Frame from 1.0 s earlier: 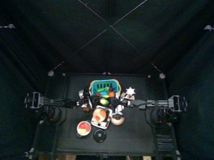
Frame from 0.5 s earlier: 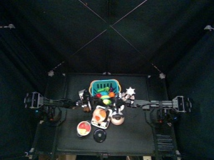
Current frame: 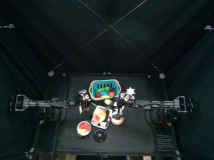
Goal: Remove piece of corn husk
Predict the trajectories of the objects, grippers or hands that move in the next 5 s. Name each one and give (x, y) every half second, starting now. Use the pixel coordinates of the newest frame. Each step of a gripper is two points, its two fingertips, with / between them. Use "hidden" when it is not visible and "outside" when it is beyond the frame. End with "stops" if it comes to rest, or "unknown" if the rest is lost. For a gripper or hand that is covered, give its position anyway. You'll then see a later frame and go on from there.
toy corn cob: (109, 102) (108, 102) (108, 102) (108, 102) (106, 103) (104, 104) (101, 104) (101, 103) (102, 102) stops
green corn husk piece: (94, 105) (89, 104) (86, 111) (87, 115) (88, 117) (88, 118) stops
green corn husk piece: (110, 103) (110, 103) (109, 103) (109, 103) (107, 104) (105, 104) (102, 105) (103, 103) (103, 102) stops
robot's left gripper: (93, 103)/(93, 105) (88, 103)/(88, 105) (85, 109)/(85, 112) (85, 109)/(84, 115) (87, 106)/(87, 113) (91, 95)/(92, 101) (96, 96)/(98, 101) (95, 98)/(96, 101) (97, 102)/(99, 106) (99, 101)/(101, 105) (100, 99)/(103, 103)
robot's right gripper: (109, 107)/(109, 100) (109, 107)/(109, 100) (108, 107)/(109, 100) (108, 107)/(109, 100) (108, 107)/(108, 100) (104, 107)/(104, 101) (102, 107)/(101, 101) (103, 105)/(102, 99) stops

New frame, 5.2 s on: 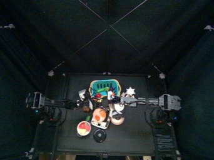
toy corn cob: (101, 101) (101, 101) (101, 102) (102, 103) (102, 106) (102, 105) (102, 105) (103, 105) (103, 105) (102, 106) (102, 106)
green corn husk piece: (102, 102) (102, 101) (103, 102) (104, 103) (105, 106) (105, 105) (105, 105) (105, 105) stops
robot's left gripper: (100, 99)/(103, 103) (101, 99)/(103, 103) (101, 100)/(103, 104) (101, 101)/(103, 105) (102, 104)/(103, 109) stops
robot's right gripper: (103, 105)/(102, 99) (103, 105)/(102, 99) (103, 107)/(103, 101) (108, 107)/(108, 100) (109, 110)/(110, 102) (107, 111)/(107, 104) (106, 110)/(107, 103) (106, 108)/(107, 101) (106, 108)/(107, 101) (107, 106)/(107, 103) (108, 105)/(108, 102)

